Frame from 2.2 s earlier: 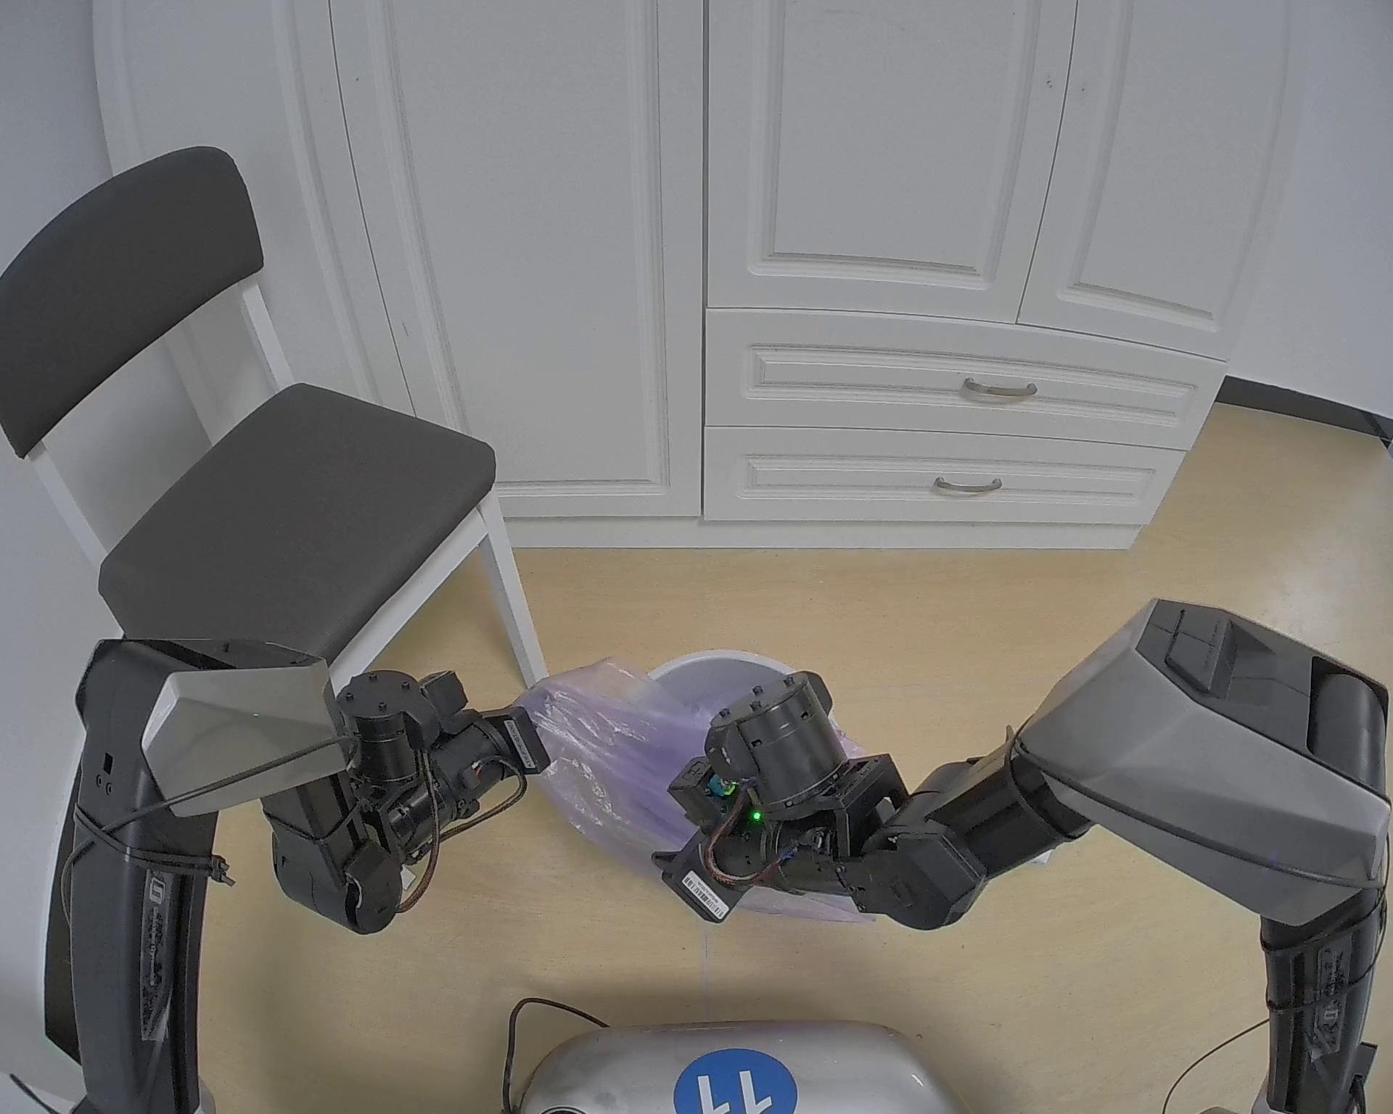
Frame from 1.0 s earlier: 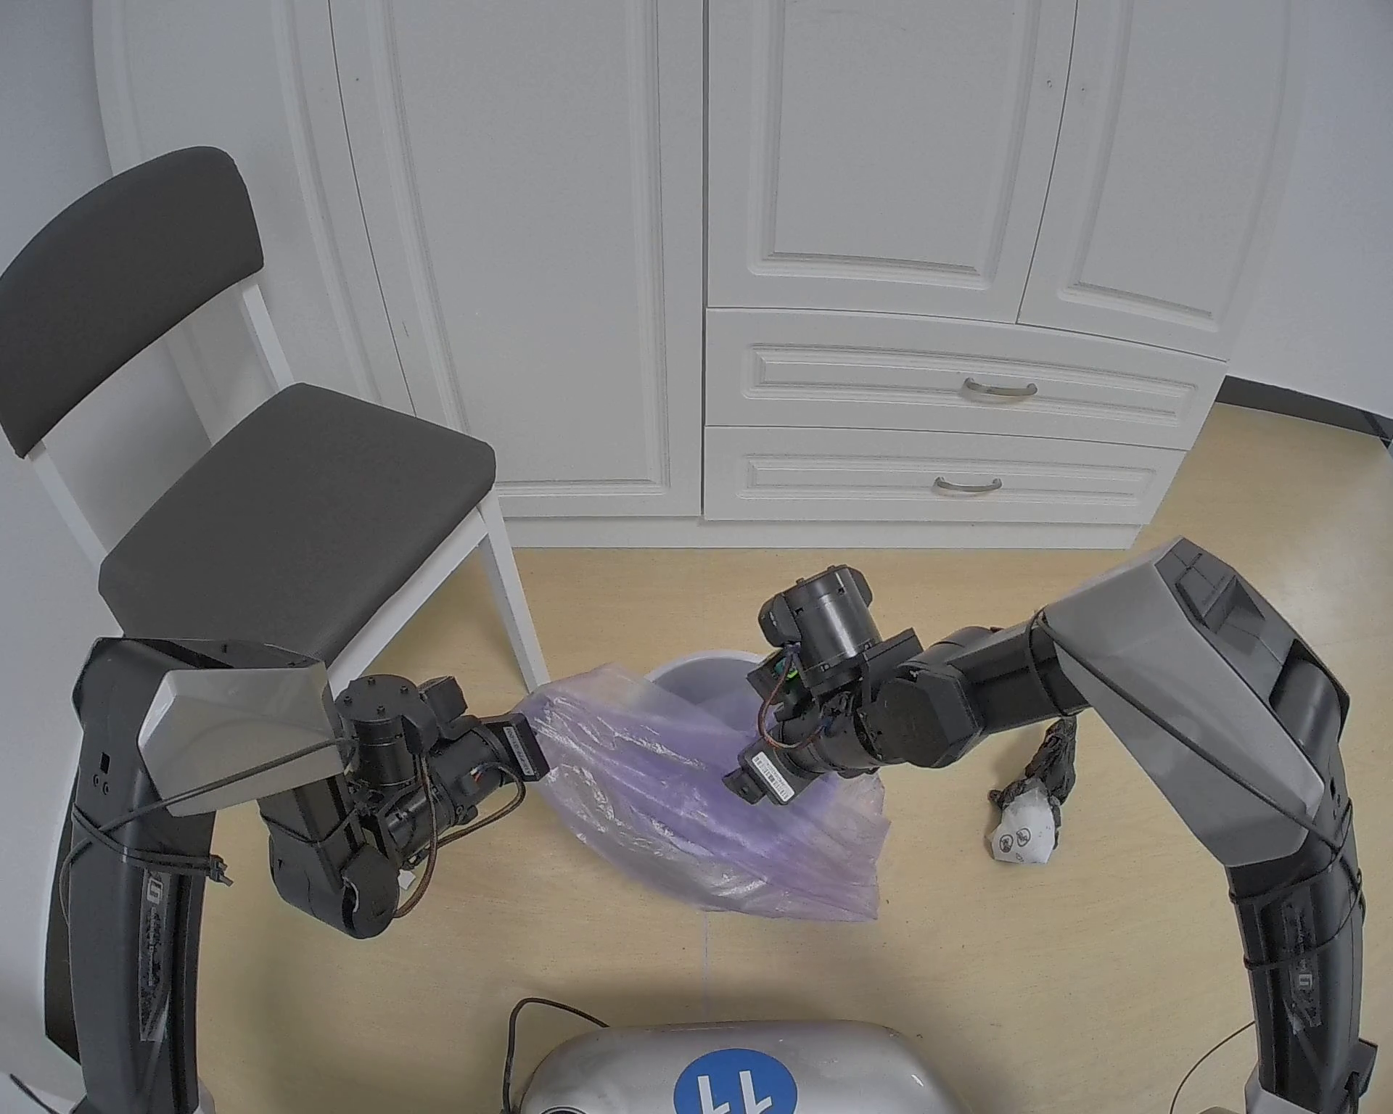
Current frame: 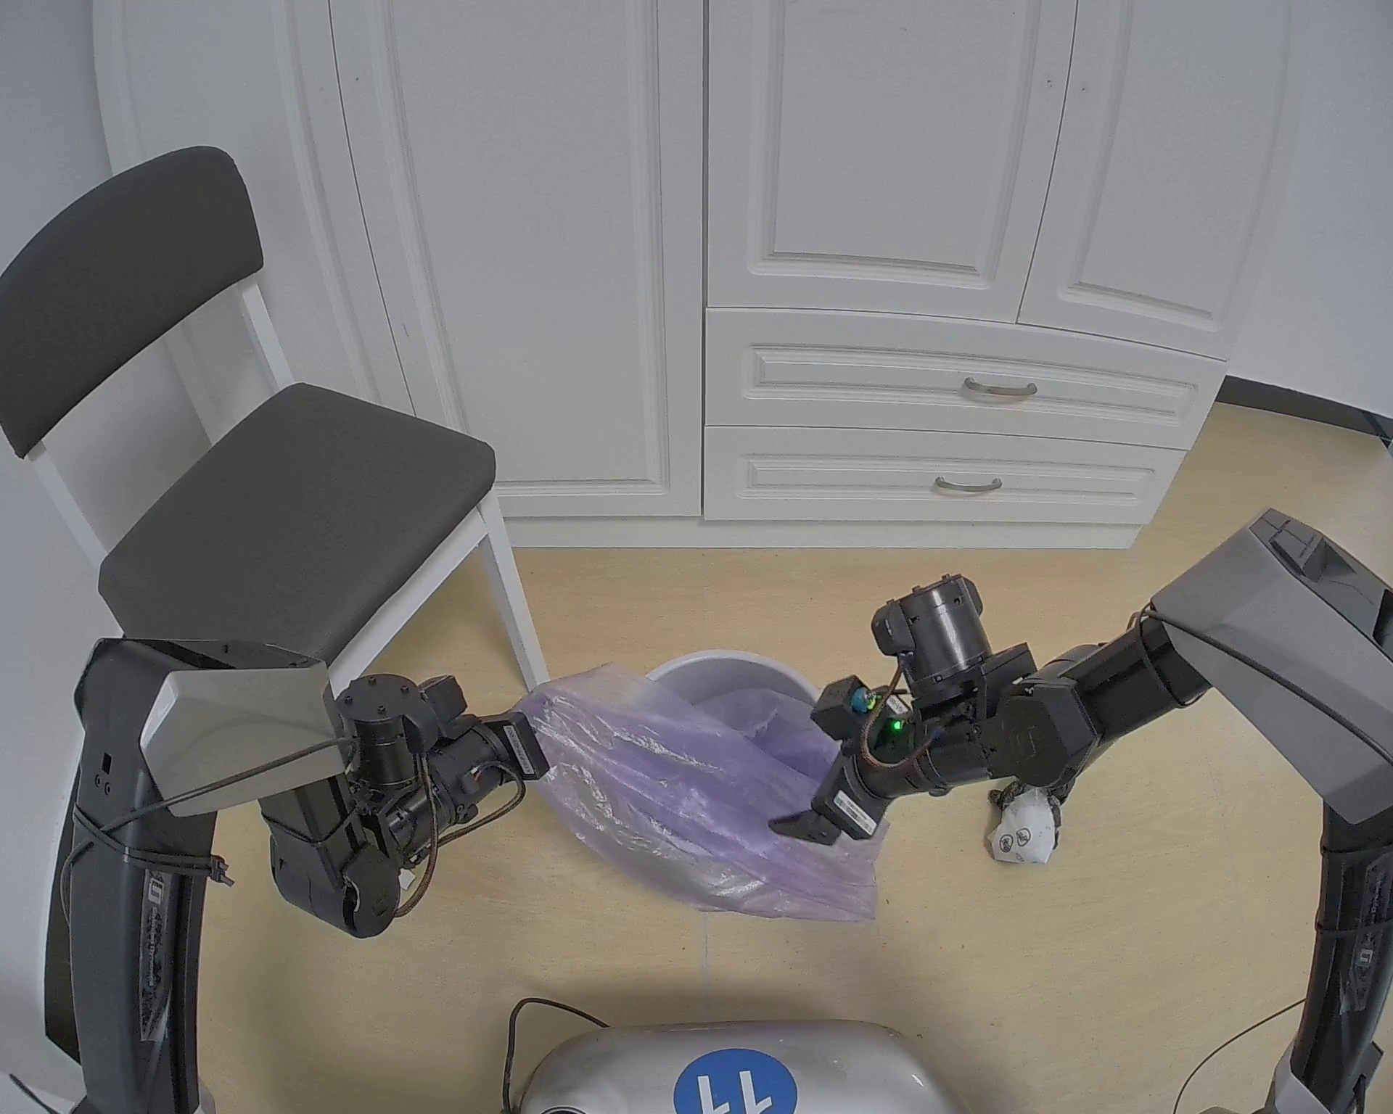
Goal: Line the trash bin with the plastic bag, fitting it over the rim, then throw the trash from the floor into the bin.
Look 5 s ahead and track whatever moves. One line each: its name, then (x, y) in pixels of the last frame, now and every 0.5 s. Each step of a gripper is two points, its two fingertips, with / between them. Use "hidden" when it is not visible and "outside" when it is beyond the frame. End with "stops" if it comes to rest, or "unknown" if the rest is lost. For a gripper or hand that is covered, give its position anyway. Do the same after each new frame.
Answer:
purple plastic bag: (712, 796) (710, 794) (710, 793) (715, 785) (726, 771) (723, 772) (725, 772) (725, 772) stops
robot's left gripper: (544, 702)/(548, 701) (553, 704)/(557, 703) (551, 702)/(555, 701) (548, 704)/(553, 703) (550, 712)/(554, 711) (564, 686)/(568, 685) (570, 685)/(574, 685) (570, 689)/(574, 689) (567, 692)/(571, 692) (546, 732)/(601, 728) (500, 719)/(574, 722)
robot's right gripper: (776, 825)/(827, 735) (714, 802)/(789, 722) (715, 794)/(784, 722) (756, 732)/(759, 729) (768, 641)/(772, 638) (769, 631)/(773, 629) (747, 738)/(820, 680) (708, 751)/(775, 699) (740, 729)/(743, 727) (746, 679)/(749, 677) (756, 623)/(760, 621)

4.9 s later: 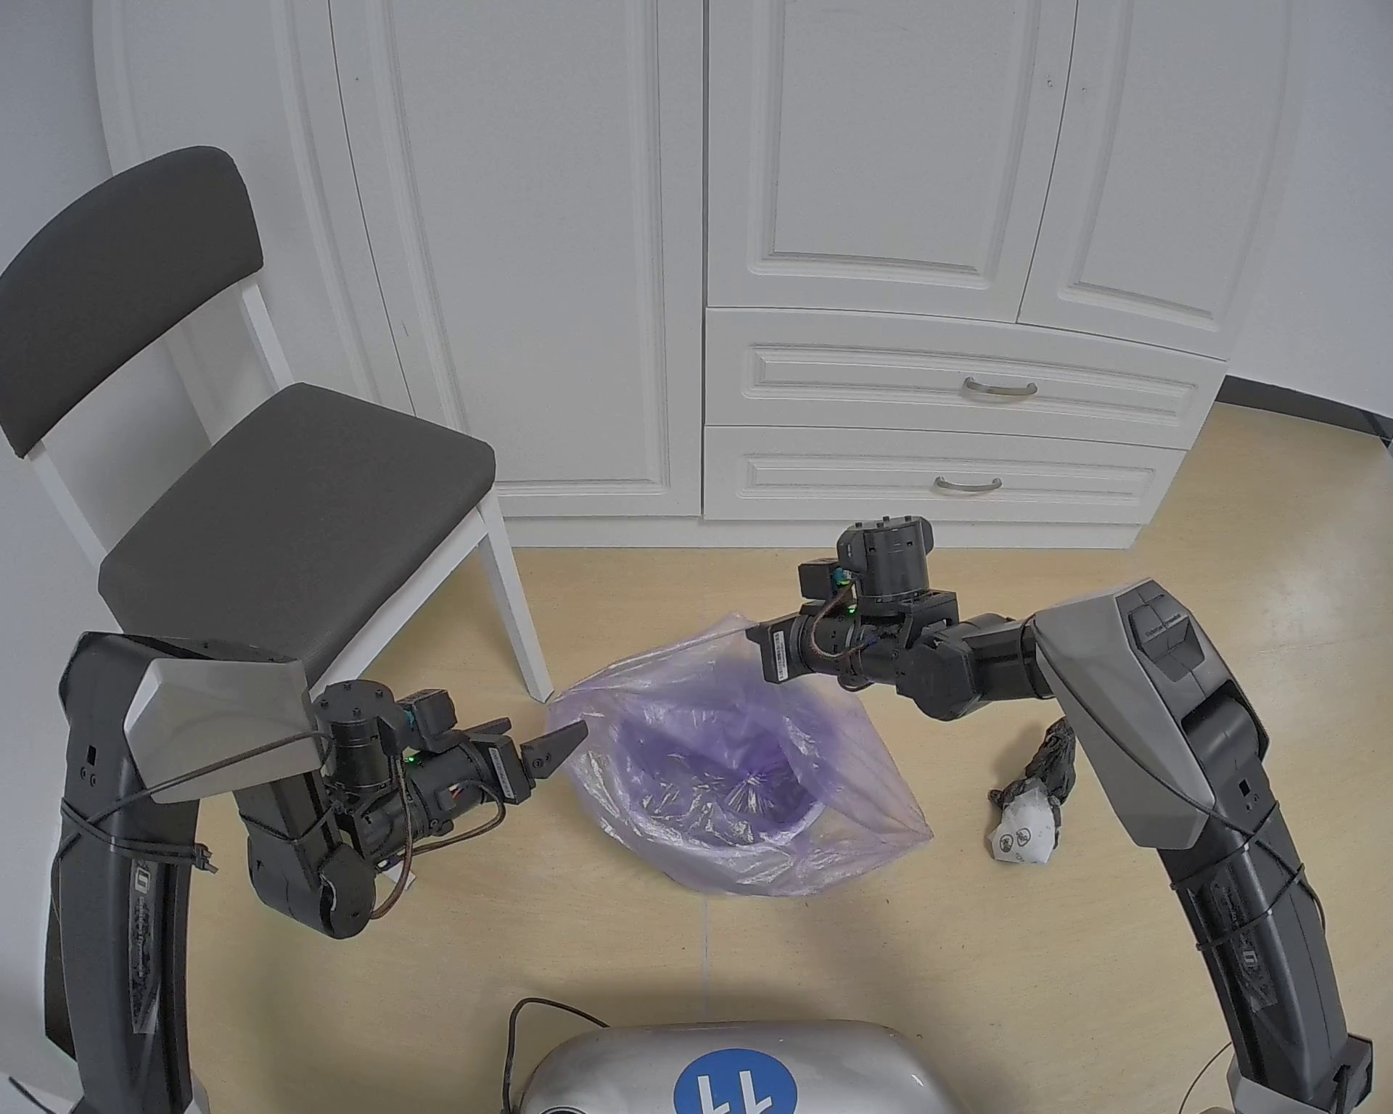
robot's left gripper: (508, 723)/(581, 725) (499, 710)/(573, 714) (519, 713)/(595, 720) (542, 717)/(620, 722) (539, 702)/(614, 697) (540, 686)/(617, 678) (541, 663)/(617, 646) (534, 659)/(610, 639) (522, 683)/(598, 662) (504, 692)/(581, 671) (498, 676)/(575, 653)
robot's right gripper: (750, 632)/(754, 631) (772, 557)/(777, 557) (698, 619)/(785, 596) (784, 662)/(882, 655) (822, 710)/(914, 709) (832, 709)/(916, 723) (855, 672)/(929, 700) (852, 662)/(921, 695) (848, 680)/(917, 712) (849, 682)/(917, 714) (847, 656)/(913, 691)

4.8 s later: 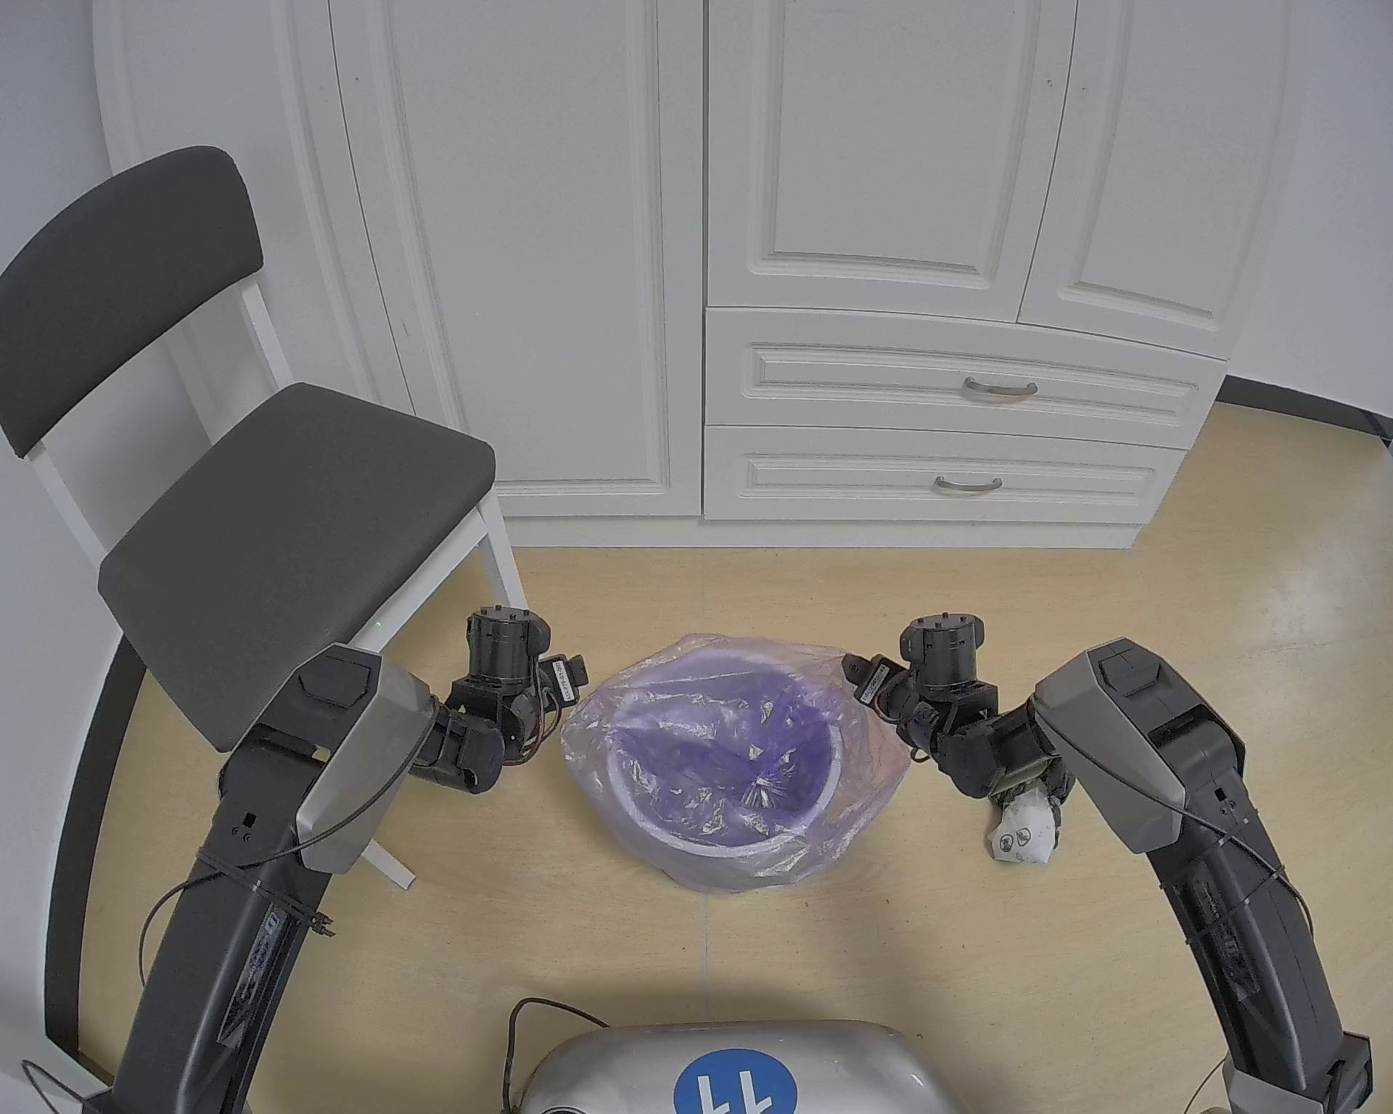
robot's left gripper: (499, 681)/(577, 659) (493, 666)/(570, 642) (510, 673)/(590, 653) (525, 706)/(606, 701) (503, 691)/(584, 683) (505, 699)/(584, 690) (497, 725)/(577, 719) (486, 736)/(567, 732) (484, 730)/(568, 730) (479, 710)/(564, 711) (478, 706)/(563, 709)
robot's right gripper: (850, 661)/(916, 696) (846, 676)/(912, 709) (846, 681)/(912, 714) (847, 669)/(912, 704) (846, 671)/(912, 705) (849, 701)/(917, 728) (847, 721)/(917, 743) (858, 686)/(926, 715) (875, 669)/(951, 693) (872, 663)/(877, 663) (753, 714)/(757, 712)

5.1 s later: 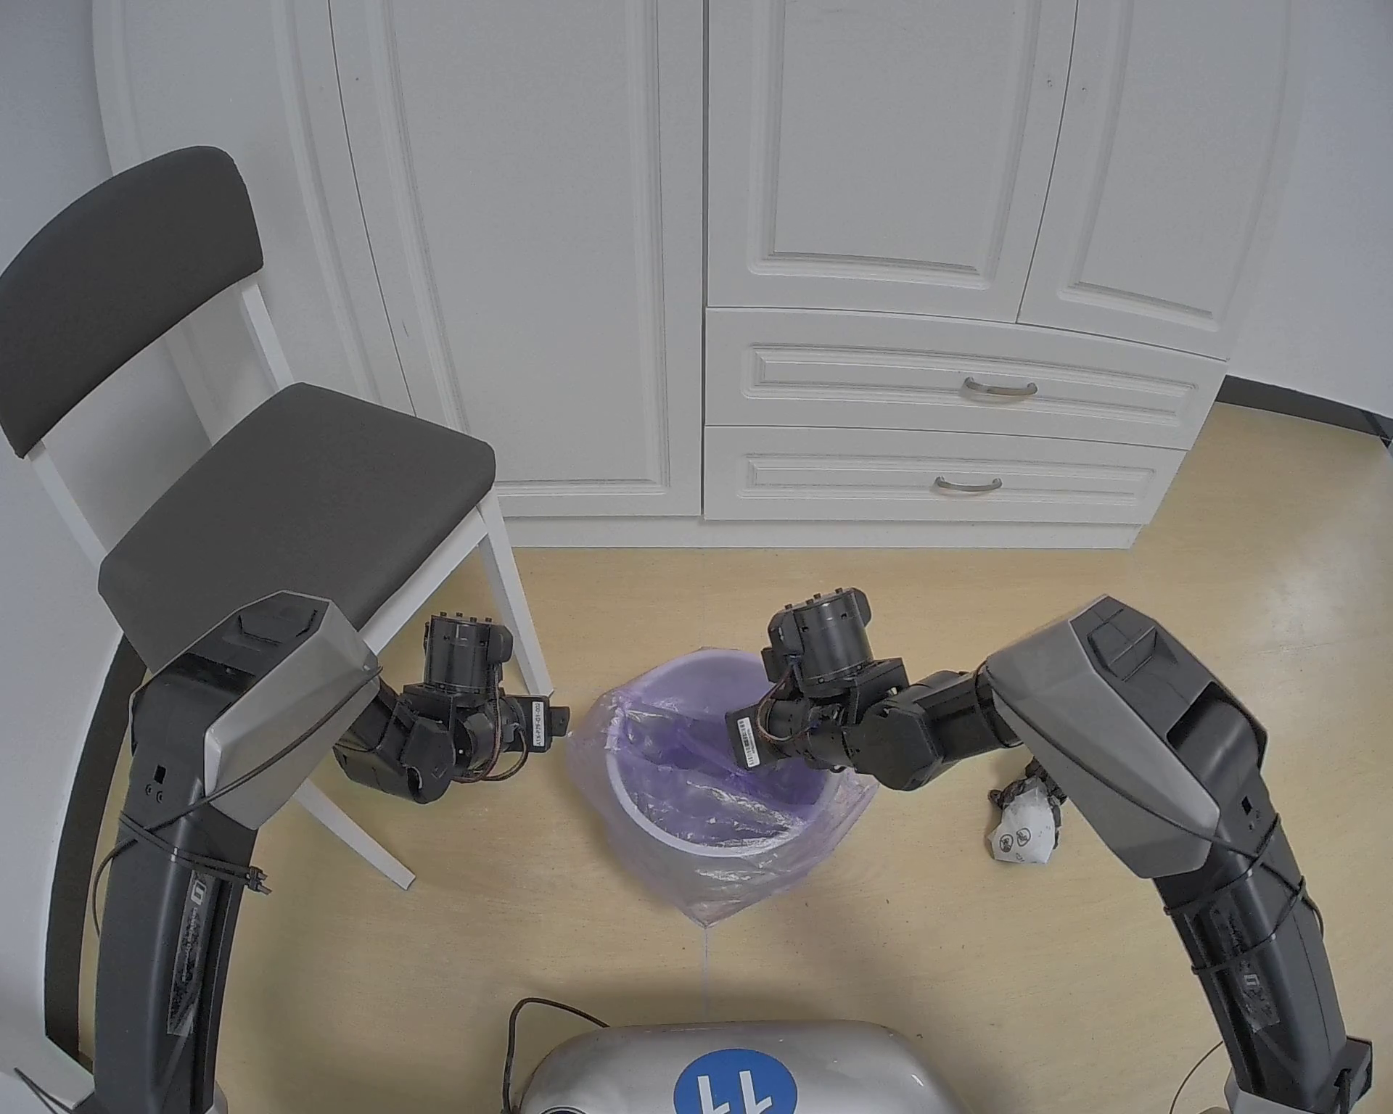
robot's left gripper: (478, 707)/(563, 710) (476, 699)/(561, 702) (476, 691)/(561, 692) (476, 687)/(561, 688) (476, 687)/(561, 688) (474, 683)/(560, 684) (474, 682)/(560, 683) (474, 680)/(560, 681) (472, 677)/(557, 677) (481, 666)/(567, 667) (516, 680)/(598, 687)
robot's right gripper: (748, 717)/(752, 716) (747, 744)/(751, 743) (758, 666)/(762, 665) (751, 660)/(755, 660) (727, 787)/(732, 786) (683, 827)/(688, 826) (692, 797)/(697, 796) (741, 696)/(746, 696) (743, 666)/(747, 666) (742, 643)/(746, 643) (753, 693)/(757, 693)

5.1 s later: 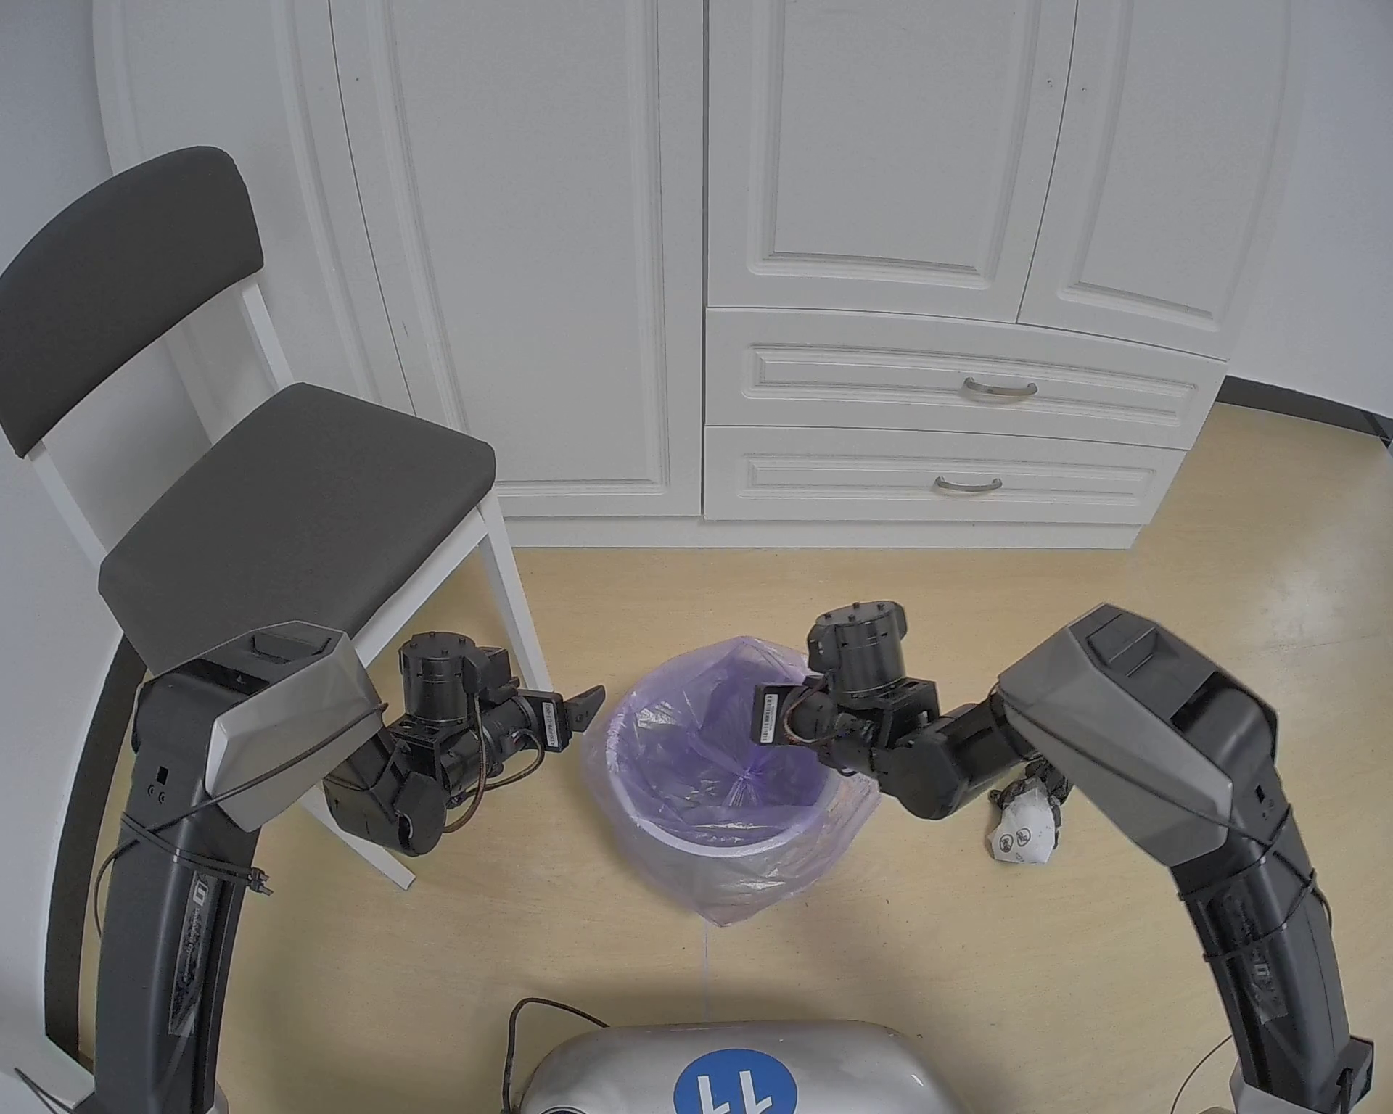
purple plastic bag: (729, 775) (734, 775) (734, 775) (734, 775) (734, 772) (734, 770) (728, 781) (723, 792) (718, 803) stops
white trash bin: (720, 768) (720, 768) (720, 768) (720, 768) (720, 768) (720, 768) (717, 777) (713, 785) stops
robot's left gripper: (518, 681)/(599, 689) (526, 687)/(608, 695) (524, 682)/(606, 690) (523, 682)/(605, 689) (522, 681)/(604, 688) (522, 682)/(604, 690) (520, 685)/(601, 692) (514, 684)/(595, 691) (514, 684)/(594, 691) (517, 692)/(598, 699) (515, 730)/(594, 738)
robot's right gripper: (769, 695)/(774, 695) (828, 648)/(833, 648) (829, 660)/(833, 660) (786, 669)/(865, 678) (802, 656)/(878, 668) (798, 654)/(870, 672) (815, 680)/(887, 697) (820, 728)/(895, 737) (793, 675)/(866, 693) (789, 685)/(859, 704) (782, 647)/(848, 672)

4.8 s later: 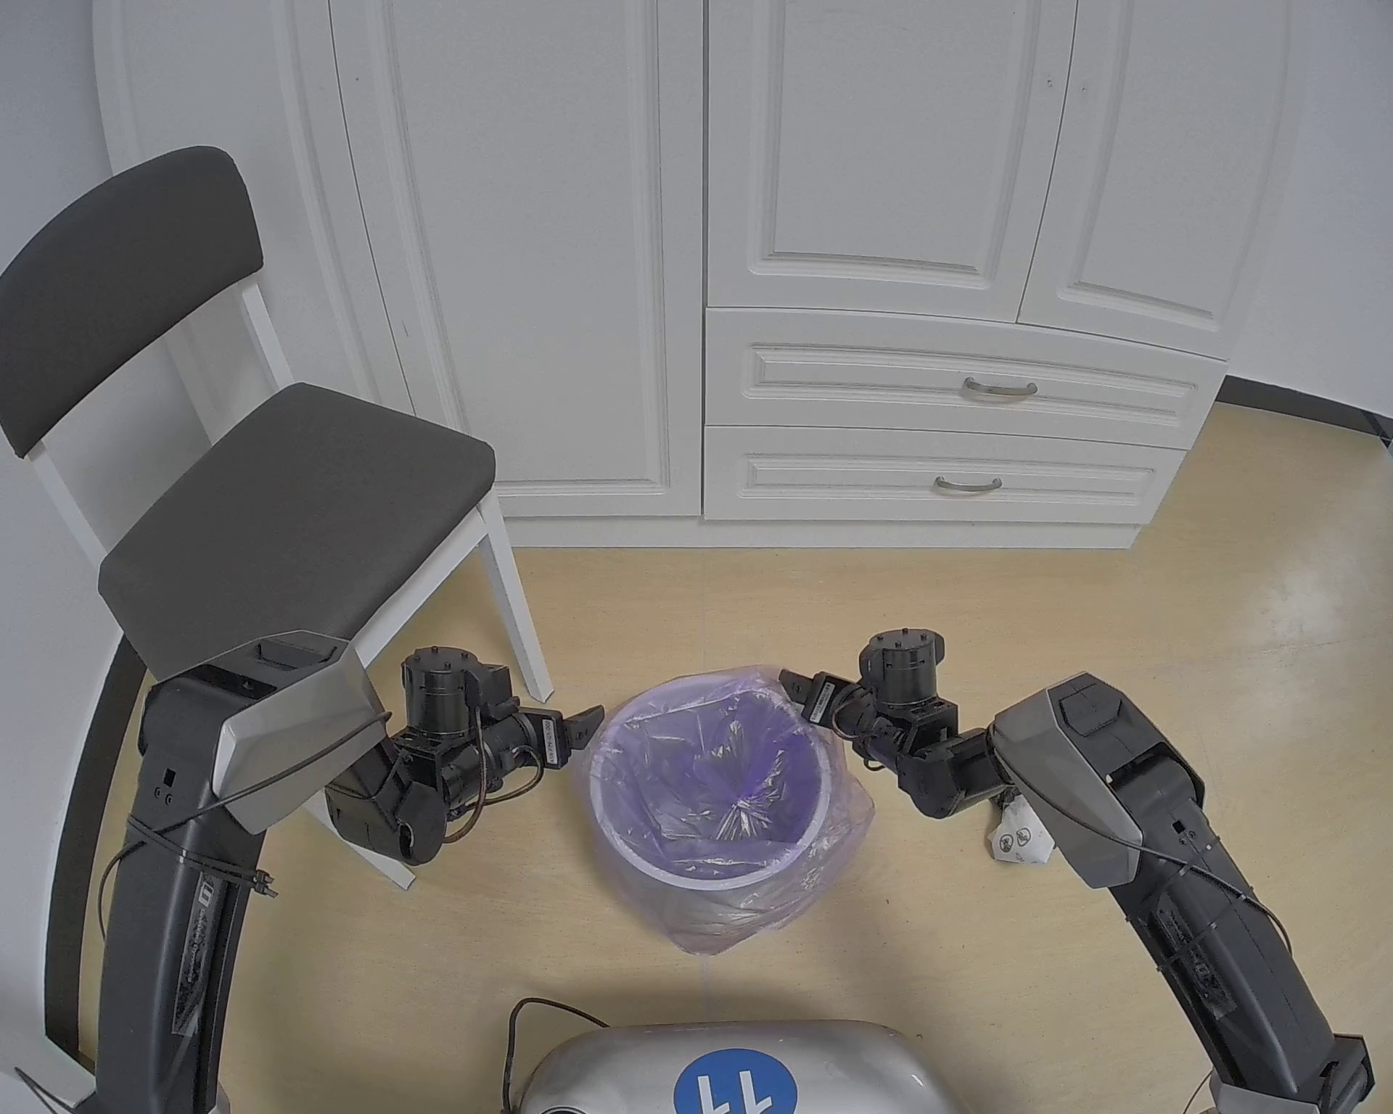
robot's left gripper: (519, 701)/(598, 709) (509, 760)/(589, 768) (520, 731)/(597, 742) (526, 760)/(597, 780) (508, 763)/(581, 784) (492, 767)/(570, 792) (479, 758)/(562, 781) (468, 752)/(555, 775) (456, 737)/(545, 760) (446, 715)/(537, 739) (435, 703)/(526, 726)
robot's right gripper: (786, 674)/(855, 696) (787, 651)/(853, 677) (807, 649)/(873, 676) (840, 656)/(905, 679) (868, 668)/(934, 689) (971, 697)/(1041, 699) (1045, 716)/(1109, 714) (1024, 760)/(1085, 761) (1016, 740)/(1076, 744) (1039, 745)/(1056, 747) (1052, 727)/(1056, 727)

